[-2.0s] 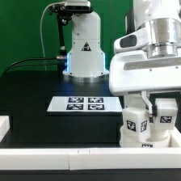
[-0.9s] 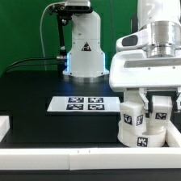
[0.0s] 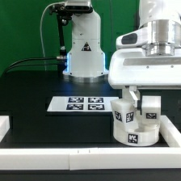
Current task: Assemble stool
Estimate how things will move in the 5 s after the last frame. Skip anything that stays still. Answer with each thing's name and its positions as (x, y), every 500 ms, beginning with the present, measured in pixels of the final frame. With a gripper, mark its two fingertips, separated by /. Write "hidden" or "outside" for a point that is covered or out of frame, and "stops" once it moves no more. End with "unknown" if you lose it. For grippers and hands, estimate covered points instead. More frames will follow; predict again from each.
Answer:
white tagged stool leg: (151, 113) (146, 113) (146, 113) (146, 113) (146, 113) (146, 113) (146, 113) (146, 113) (146, 113) (146, 113) (145, 113)
white tagged stool leg: (124, 116) (124, 116) (124, 116) (124, 116) (124, 116) (124, 116) (124, 116) (124, 116) (124, 116) (124, 116) (121, 116)
gripper: (144, 109)/(177, 110) (144, 94)/(179, 92) (138, 96)/(174, 93) (129, 92)/(165, 89) (127, 95)/(162, 90) (143, 98)/(169, 87) (133, 94)/(152, 81) (148, 110)/(157, 93) (147, 111)/(152, 94) (141, 124)/(150, 104) (141, 120)/(148, 109)

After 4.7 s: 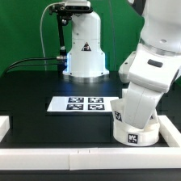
white round stool seat: (136, 131) (133, 134) (133, 136) (135, 138) (130, 140) (127, 141) stops
white tagged stool leg: (146, 113) (144, 114) (144, 115) (148, 118) (142, 122) (137, 124) stops
white tagged stool leg: (124, 116) (118, 117) (115, 118) (116, 119) (111, 120) (107, 120) stops
white tagged stool leg: (131, 105) (132, 108) (134, 110) (137, 112) (139, 113) (140, 115) stops
gripper: (141, 124)/(151, 105) (141, 120)/(146, 110) (140, 121)/(148, 114) (141, 125)/(153, 119) (132, 129)/(146, 124) (122, 132)/(151, 123) (118, 113)/(149, 104) (118, 106)/(148, 96) (109, 108)/(141, 102) (124, 108)/(149, 101) (126, 109)/(147, 101)

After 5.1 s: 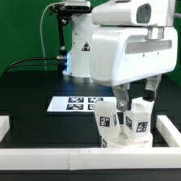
white round stool seat: (127, 141) (127, 141) (127, 141) (127, 141) (127, 141) (127, 141) (132, 140) (135, 140) (143, 140) (146, 140) (147, 140)
white tagged stool leg: (137, 124) (137, 124) (137, 124) (137, 124) (137, 124) (134, 123) (135, 123) (138, 123) (140, 123) (142, 124) (147, 125)
white tagged stool leg: (107, 120) (107, 120) (107, 120) (107, 120) (107, 120) (109, 118) (116, 115) (120, 114) (130, 114) (134, 114) (132, 114)
white tagged stool leg: (140, 115) (140, 115) (140, 115) (140, 115) (140, 115) (146, 117) (156, 119) (161, 120) (166, 121) (168, 122) (169, 121)
gripper: (128, 109)/(147, 101) (146, 110)/(154, 100) (159, 112)/(148, 100) (151, 116)/(135, 101) (148, 127)/(135, 111) (138, 123)/(137, 115) (136, 123)/(146, 117) (134, 121)/(149, 119) (130, 120)/(150, 120) (134, 118)/(152, 123) (138, 118)/(153, 125)

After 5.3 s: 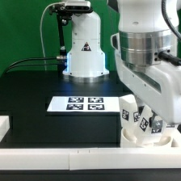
white tagged stool leg: (151, 125) (159, 126) (167, 126) (167, 126) (166, 126) stops
white tagged stool leg: (130, 115) (128, 118) (128, 121) (127, 122) stops
white tagged stool leg: (168, 121) (160, 118) (153, 116) (151, 115) stops
gripper: (145, 117)/(154, 126) (156, 117)/(159, 125) (172, 118)/(169, 125) (175, 118)/(171, 125) (177, 109)/(176, 122) (172, 100)/outside (158, 100)/outside (153, 103)/outside (155, 105)/outside (149, 115)/(178, 107) (155, 124)/(179, 120)

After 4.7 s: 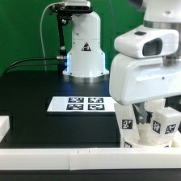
white tagged stool leg: (165, 126) (165, 126) (163, 126) (161, 125) (159, 125) (157, 125) stops
white tagged stool leg: (151, 115) (151, 115) (149, 114) (147, 114) (148, 114) stops
gripper: (149, 122)/(178, 115) (157, 123)/(176, 120) (154, 121)/(173, 123) (153, 119)/(169, 124) (157, 117)/(160, 124) (155, 111)/(164, 124) (152, 103)/(176, 112) (145, 103)/outside (144, 105)/(179, 102) (156, 110)/(177, 102) (154, 119)/(171, 109)

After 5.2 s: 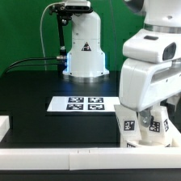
white round stool seat: (146, 141) (144, 141) (144, 141) (146, 140) (145, 138) (146, 139) (145, 138) (141, 140) (136, 141) stops
white tagged stool leg: (156, 125) (156, 125) (160, 124) (160, 124) (160, 123) (169, 126) (169, 125) (159, 125) (152, 127) stops
white tagged stool leg: (128, 123) (125, 122) (125, 122) (125, 120) (126, 118) (132, 125) (135, 123) (125, 123) (116, 121) stops
white tagged stool leg: (149, 114) (148, 115) (148, 115) (152, 116) (152, 113) (145, 110) (146, 108) (142, 112) (144, 115) stops
gripper: (149, 125)/(168, 114) (153, 123)/(165, 119) (152, 120)/(171, 121) (152, 119)/(170, 123) (152, 116)/(164, 123) (166, 116)/(169, 125) (172, 117)/(171, 125) (166, 111)/(176, 125) (146, 109)/(167, 121) (138, 113)/(167, 121) (133, 115)/(169, 119)

